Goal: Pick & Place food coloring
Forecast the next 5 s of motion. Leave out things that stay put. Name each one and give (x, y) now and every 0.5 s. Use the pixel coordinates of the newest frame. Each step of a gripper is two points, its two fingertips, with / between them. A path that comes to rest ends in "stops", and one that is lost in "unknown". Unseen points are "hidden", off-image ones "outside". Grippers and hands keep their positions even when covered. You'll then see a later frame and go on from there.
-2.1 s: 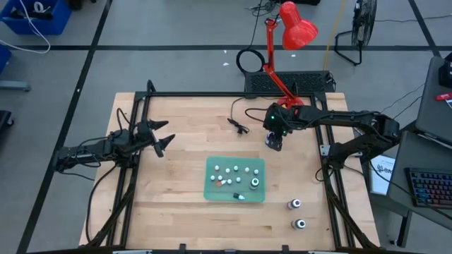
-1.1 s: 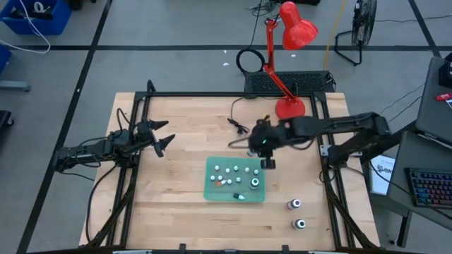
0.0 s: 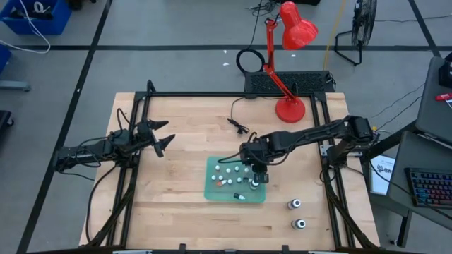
dark food coloring bottle with white cap: (294, 204) (294, 204) (294, 204) (294, 204) hidden hidden hidden (282, 188) (254, 178) hidden hidden
robot's right gripper: (253, 169)/(253, 164) (249, 169)/(249, 164) (249, 170)/(249, 163) (252, 170)/(254, 162) (289, 196)/(295, 191) (294, 206)/(301, 201) (293, 207)/(299, 202) (286, 194)/(289, 189) (265, 184)/(265, 177) (261, 182)/(261, 175) (253, 189)/(253, 183)

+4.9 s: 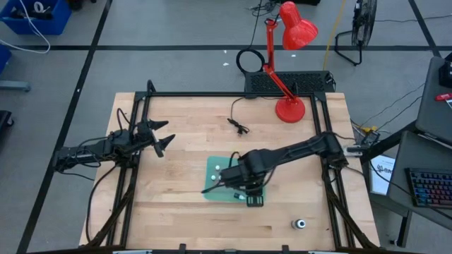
dark food coloring bottle with white cap: (298, 224) (298, 224) (298, 224) (298, 224) (298, 224) hidden hidden hidden hidden (275, 214) (260, 197)
robot's right gripper: (255, 190)/(254, 183) (248, 186)/(247, 180) (249, 185)/(248, 179) (246, 188)/(244, 177) (266, 192)/(270, 180) (297, 209)/(307, 200) (296, 224)/(306, 215) (297, 229)/(307, 222) (301, 227)/(304, 223) (282, 215)/(284, 211) (270, 195)/(271, 190)

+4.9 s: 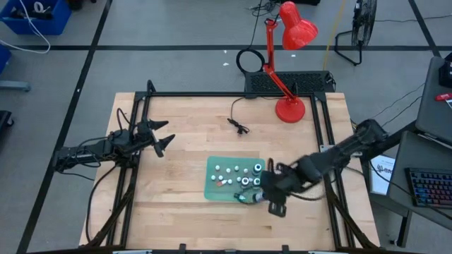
robot's right gripper: (269, 200)/(270, 194) (266, 193)/(266, 187) (265, 192)/(265, 186) (267, 194)/(270, 181) (287, 159)/(292, 145) (282, 173)/(280, 160) (298, 148)/(296, 135) (289, 144)/(289, 132) (282, 148)/(283, 137) (281, 151)/(281, 140) (281, 151)/(281, 140)

